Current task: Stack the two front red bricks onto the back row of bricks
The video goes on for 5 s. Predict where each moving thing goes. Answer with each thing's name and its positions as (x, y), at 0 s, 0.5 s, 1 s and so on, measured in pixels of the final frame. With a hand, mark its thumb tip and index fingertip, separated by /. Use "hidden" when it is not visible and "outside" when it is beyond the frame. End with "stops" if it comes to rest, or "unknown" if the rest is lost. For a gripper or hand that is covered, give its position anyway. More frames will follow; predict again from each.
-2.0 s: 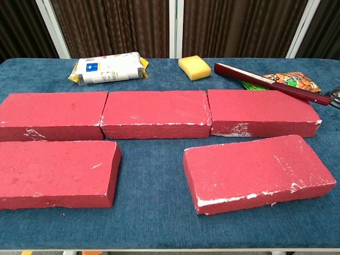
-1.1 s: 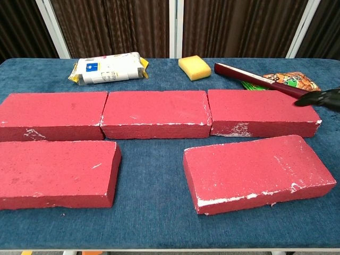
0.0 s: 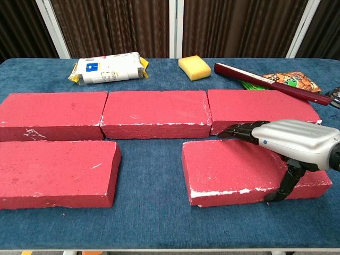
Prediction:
red brick with chipped white edge: (253, 172) (251, 170) (250, 166) (251, 166) (254, 156) (247, 112) (219, 83) (202, 94) (200, 98) (198, 97) (197, 99)
right robot hand: (265, 200)/(218, 136) (257, 201)/(214, 137) (256, 198)/(217, 133) (256, 198)/(216, 133) (259, 187)/(218, 118) (252, 143)/(213, 73) (221, 106)/(191, 51) (204, 116)/(176, 64) (202, 119)/(175, 69) (199, 118)/(173, 69) (198, 120)/(173, 71)

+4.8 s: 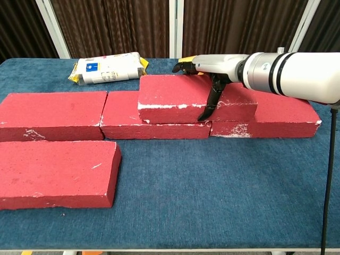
left robot hand: outside outside outside outside outside outside outside (6, 194)/(50, 116) (23, 200)/(65, 125) (40, 205)/(80, 134) (46, 205)/(83, 137)
right robot hand: (198, 120)/(173, 71) (198, 121)/(173, 71) (197, 121)/(172, 73) (198, 123)/(172, 74) (198, 117)/(172, 66) (228, 84)/(201, 19) (278, 58)/(275, 1) (305, 46)/(313, 0) (310, 47)/(319, 0) (312, 50)/(320, 0) (312, 54)/(319, 0)

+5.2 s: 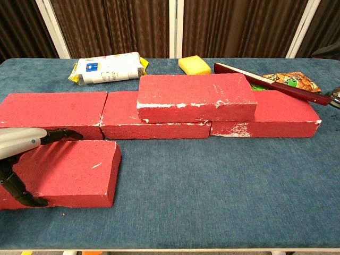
red brick: (49, 174) (49, 174) (48, 176) (46, 175) (20, 130) (42, 94) (65, 92) (73, 96) (77, 96) (79, 98) (79, 100)
left robot hand: (47, 203)/(82, 138) (45, 208)/(82, 140) (43, 209)/(80, 141) (40, 208)/(77, 138) (6, 166)/(42, 92) (38, 120)/(65, 63) (66, 113)/(92, 64) (75, 116)/(100, 70) (79, 116)/(104, 70) (82, 118)/(106, 72) (82, 120)/(106, 75)
right robot hand: (312, 55)/(319, 0) (313, 58)/(318, 0) (313, 62)/(316, 0) (313, 63)/(314, 1) (318, 55)/(324, 0) (328, 51)/(335, 0) outside outside outside outside outside

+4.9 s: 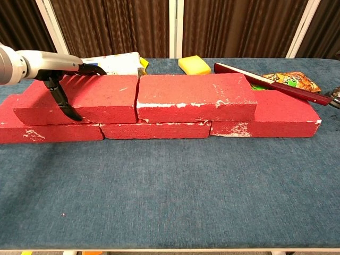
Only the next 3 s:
left robot hand: (82, 120)/(106, 75) (83, 120)/(107, 75) (84, 120)/(108, 75) (84, 120)/(109, 75) (85, 119)/(111, 74) (80, 113)/(106, 63) (74, 108)/(101, 53)

